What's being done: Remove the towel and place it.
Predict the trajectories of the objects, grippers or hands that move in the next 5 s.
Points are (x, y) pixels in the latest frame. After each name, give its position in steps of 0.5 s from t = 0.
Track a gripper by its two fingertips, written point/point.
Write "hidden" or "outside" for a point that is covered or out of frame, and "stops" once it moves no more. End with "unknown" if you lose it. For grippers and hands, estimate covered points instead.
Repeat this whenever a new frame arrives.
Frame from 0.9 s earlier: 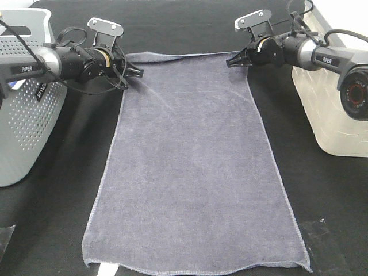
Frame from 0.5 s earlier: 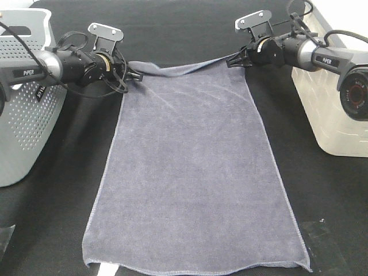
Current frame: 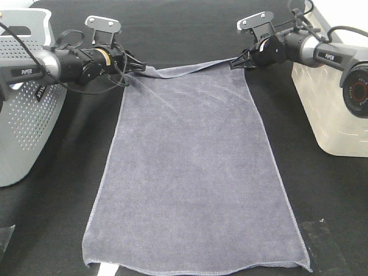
left gripper: (133, 71)/(122, 74) (128, 65)/(112, 67) (124, 30)/(107, 34) outside outside outside outside outside outside outside outside
right gripper: (239, 64)/(247, 66) (243, 72)/(259, 73) (249, 63)/(268, 61) (250, 50)/(270, 49) (255, 29)/(277, 30) outside outside (321, 11)/(354, 14) (345, 44)/(347, 105) outside outside

